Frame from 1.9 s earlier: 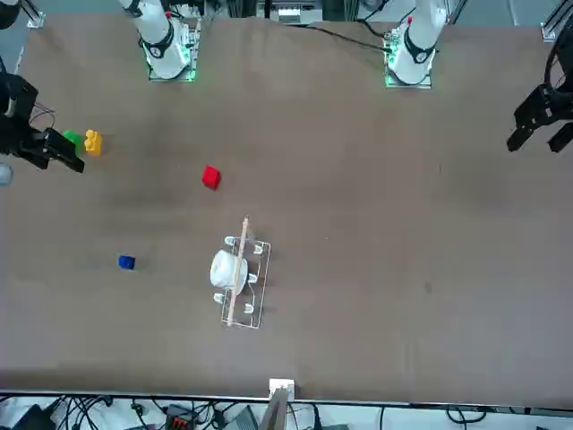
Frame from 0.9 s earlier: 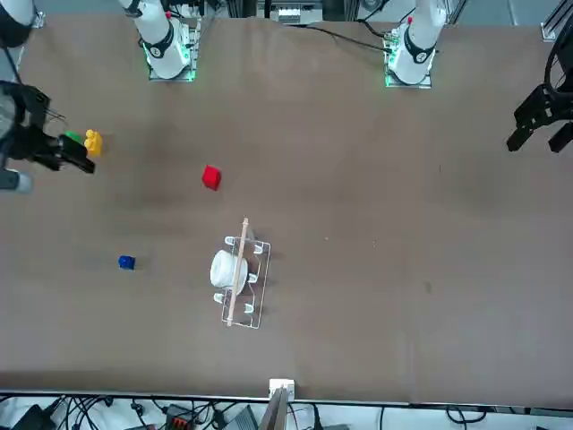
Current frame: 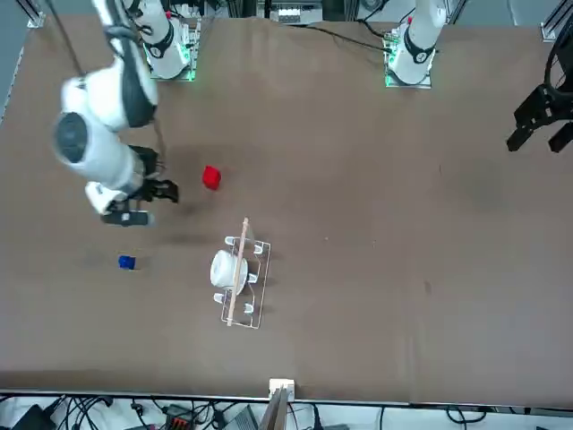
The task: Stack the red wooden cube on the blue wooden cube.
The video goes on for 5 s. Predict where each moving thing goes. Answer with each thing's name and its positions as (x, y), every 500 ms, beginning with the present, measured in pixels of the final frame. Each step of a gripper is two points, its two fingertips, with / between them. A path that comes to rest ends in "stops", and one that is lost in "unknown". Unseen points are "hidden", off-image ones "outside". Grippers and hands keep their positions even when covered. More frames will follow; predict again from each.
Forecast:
red wooden cube: (211, 177) (211, 177) (211, 177) (211, 177) (211, 177) (211, 177) (211, 177) (209, 180) (203, 186) (171, 208) (135, 234)
left gripper: (176, 199)/(149, 199) (198, 189)/(174, 188) (215, 182)/(192, 180) (220, 181)/(198, 176) (221, 180)/(199, 176) (222, 180)/(201, 176) (222, 181)/(202, 176) (219, 183)/(199, 178) (213, 187)/(193, 184) (181, 206)/(160, 209) (145, 230)/(124, 238)

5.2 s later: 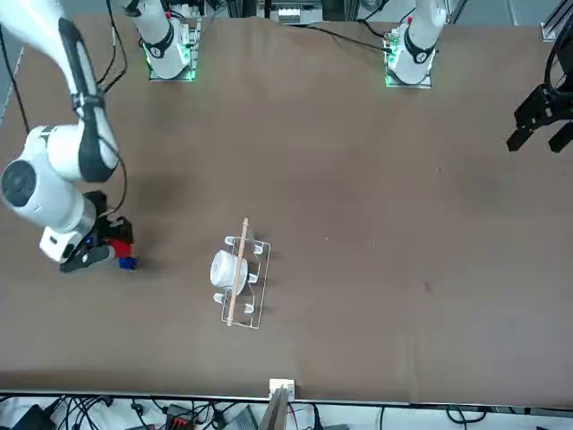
red wooden cube: (119, 246) (114, 254) (113, 256) (112, 258) (113, 259) (114, 259) stops
left gripper: (130, 241)/(108, 251) (125, 248)/(103, 258) (125, 251)/(102, 260) (124, 254)/(101, 263) (124, 254)/(102, 263) (126, 254)/(103, 263) stops

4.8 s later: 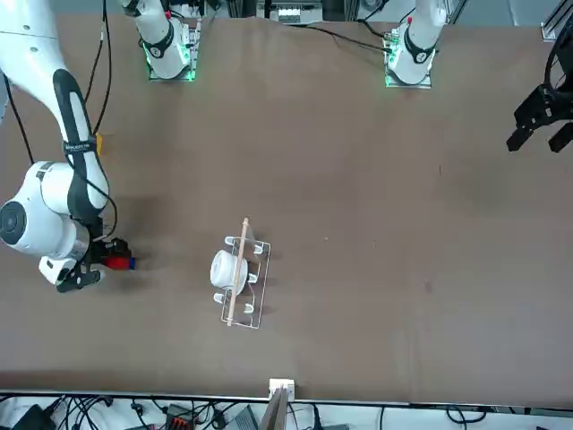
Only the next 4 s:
left gripper: (129, 254)/(104, 262) (130, 254)/(102, 263) (125, 254)/(97, 263) (111, 243)/(82, 253) (98, 214)/(65, 218) (84, 184)/(47, 183) (76, 169)/(37, 164) (73, 168)/(34, 162) (71, 167)/(32, 162)

